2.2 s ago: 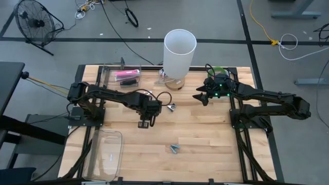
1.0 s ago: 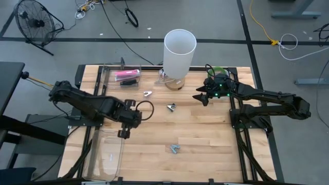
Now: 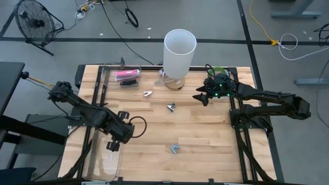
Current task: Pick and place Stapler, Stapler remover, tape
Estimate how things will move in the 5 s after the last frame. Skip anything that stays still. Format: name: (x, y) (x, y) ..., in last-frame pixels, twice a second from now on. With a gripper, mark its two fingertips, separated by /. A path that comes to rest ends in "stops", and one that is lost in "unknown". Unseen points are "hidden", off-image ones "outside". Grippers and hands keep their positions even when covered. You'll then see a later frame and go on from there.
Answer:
robot's left gripper: (126, 133)/(125, 136) (118, 138)/(117, 142) (116, 140)/(114, 143) (111, 146)/(109, 149) (110, 147)/(108, 151) (112, 148)/(110, 152) (113, 149)/(111, 154) (113, 149)/(111, 154) (113, 147)/(109, 156) (111, 140)/(107, 148) (129, 112)/(129, 119)

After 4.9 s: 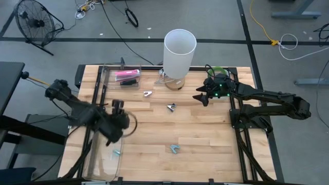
robot's left gripper: (127, 116)/(126, 124) (142, 101)/(142, 108) (148, 89)/(149, 96) (148, 88)/(149, 95) (147, 88)/(148, 95) (147, 88)/(148, 95) (147, 86)/(148, 93) stops
robot's right gripper: (192, 97)/(196, 90) (192, 98)/(196, 91) (191, 104)/(194, 96) (188, 105)/(190, 96) (180, 105)/(182, 95) (175, 113)/(178, 103) (171, 112)/(174, 101) (170, 109)/(174, 99) (168, 108)/(171, 98) (172, 108)/(177, 99) (171, 111)/(173, 101)

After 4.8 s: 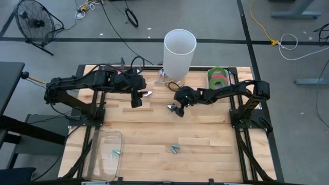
robot's left gripper: (146, 85)/(147, 92) (146, 84)/(147, 91) (146, 84)/(147, 91) (146, 83)/(147, 90) (146, 83)/(147, 90) (146, 83)/(147, 90) (153, 88)/(154, 95) (158, 90)/(159, 97) (165, 95)/(165, 105) (170, 100)/(171, 109) (170, 101)/(170, 109)
robot's right gripper: (171, 110)/(175, 100) (170, 112)/(172, 102) (170, 112)/(173, 102) (171, 111)/(174, 105) (172, 109)/(173, 107) (170, 109)/(170, 107) (170, 105)/(171, 103) stops

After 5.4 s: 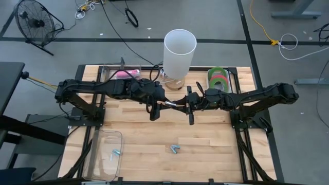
black staple remover: (171, 104) (171, 104) (169, 105) (159, 108) (143, 121) hidden hidden hidden hidden (114, 150) (114, 150)
robot's left gripper: (170, 102)/(170, 108) (170, 103)/(170, 107) (170, 103)/(170, 106) (164, 102)/(164, 105) (145, 118)/(144, 121) (125, 134)/(123, 137) (114, 142)/(111, 145) (109, 145)/(107, 147) (110, 145)/(108, 148) (111, 145)/(108, 150) (112, 145)/(107, 154)
robot's right gripper: (172, 107)/(172, 104) (172, 108)/(172, 105) (172, 112)/(172, 104) (180, 112)/(177, 102) (180, 109)/(178, 100) (179, 107)/(179, 97) (179, 106)/(179, 97) (179, 107)/(179, 98) stops

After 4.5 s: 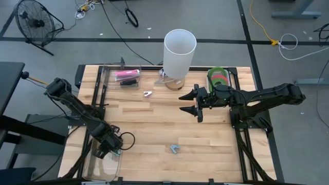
robot's left gripper: (111, 145)/(108, 150) (112, 145)/(107, 154) (125, 133)/(121, 141) (144, 106)/(144, 114) (155, 95)/(157, 103) (153, 88)/(155, 98) (150, 86)/(152, 95) (146, 89)/(149, 98) (145, 91)/(148, 100) (146, 93)/(150, 101) (147, 95)/(150, 103)
robot's right gripper: (179, 108)/(179, 99) (179, 109)/(179, 100) (180, 112)/(180, 102) (182, 113)/(181, 104) (182, 113)/(182, 105) (182, 114)/(182, 105) (182, 114)/(183, 106) (182, 111)/(183, 103) stops

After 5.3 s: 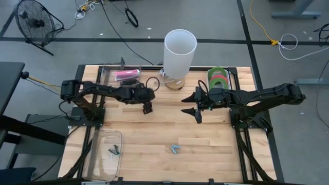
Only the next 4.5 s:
robot's left gripper: (149, 94)/(152, 102) (148, 89)/(151, 97) (152, 89)/(155, 97) (154, 88)/(157, 97) (142, 97)/(144, 105) (141, 93)/(141, 93) (133, 89)/(133, 89) (129, 87)/(129, 87) (141, 93)/(141, 93) (156, 99)/(156, 99)

